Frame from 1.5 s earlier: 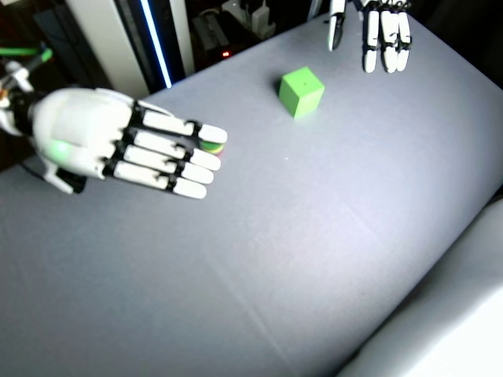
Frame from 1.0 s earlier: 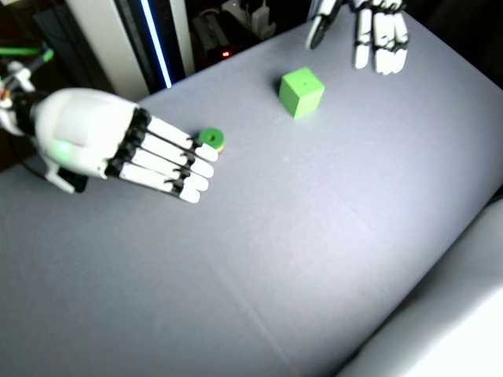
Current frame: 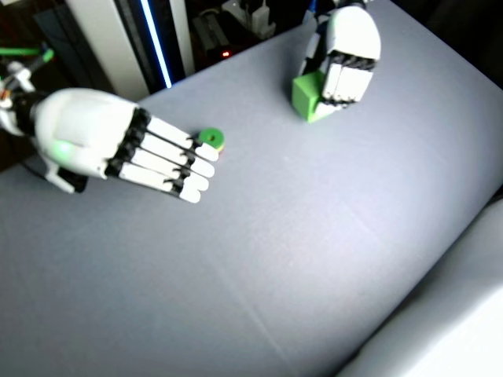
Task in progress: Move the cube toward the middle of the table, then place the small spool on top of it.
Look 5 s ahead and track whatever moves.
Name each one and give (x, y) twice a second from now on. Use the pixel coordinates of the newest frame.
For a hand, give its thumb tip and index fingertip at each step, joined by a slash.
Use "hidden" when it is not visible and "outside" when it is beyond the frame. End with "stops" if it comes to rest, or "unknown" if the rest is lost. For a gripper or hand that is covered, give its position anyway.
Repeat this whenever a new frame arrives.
green cube: (314, 97) (313, 125) (312, 153) (307, 159) stops
left robot hand: (173, 139)/(217, 156) (176, 140)/(219, 157) (179, 141)/(221, 158) (179, 140)/(222, 156) (181, 135)/(222, 150) (192, 134)/(228, 133) (203, 132)/(234, 116) (202, 136)/(226, 126) (206, 141)/(224, 136) (232, 145)/(254, 139) (280, 139)/(300, 132)
right robot hand: (301, 78)/(320, 111) (303, 105)/(319, 143) (305, 132)/(319, 175) (290, 142)/(310, 185) (303, 126)/(327, 170) (310, 89)/(345, 119) (317, 51)/(362, 68) stops

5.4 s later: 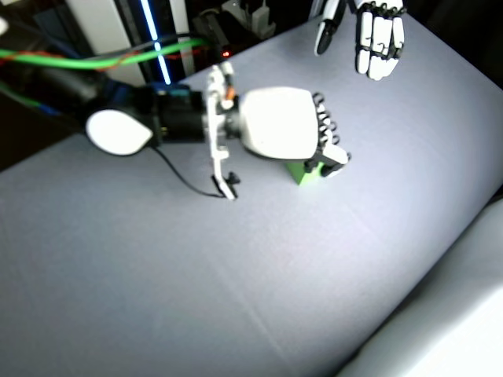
green cube: (308, 158) (313, 159) (313, 159) (314, 159) (314, 159) (314, 159) (314, 159) (314, 159) (315, 159) stops
small striped spool with green top: hidden hidden hidden hidden (320, 153) (319, 154) (319, 153) (320, 151) (319, 147) (322, 145) (325, 144)
left robot hand: (311, 141)/(329, 133) (319, 141)/(338, 135) (320, 141)/(339, 136) (319, 141)/(342, 135) (318, 141)/(345, 132) (316, 142)/(346, 132) (315, 142)/(346, 131) (314, 140)/(346, 129) (311, 137)/(348, 122) (316, 128)/(362, 104) (323, 112)/(381, 83)
right robot hand: (318, 53)/(362, 72) (316, 55)/(358, 76) (316, 55)/(358, 77) (316, 56)/(358, 78) (314, 57)/(354, 80) (313, 58)/(347, 82) (317, 59)/(341, 81) (318, 59)/(339, 80) (318, 59)/(339, 78) (321, 60)/(337, 78) (325, 61)/(337, 78)

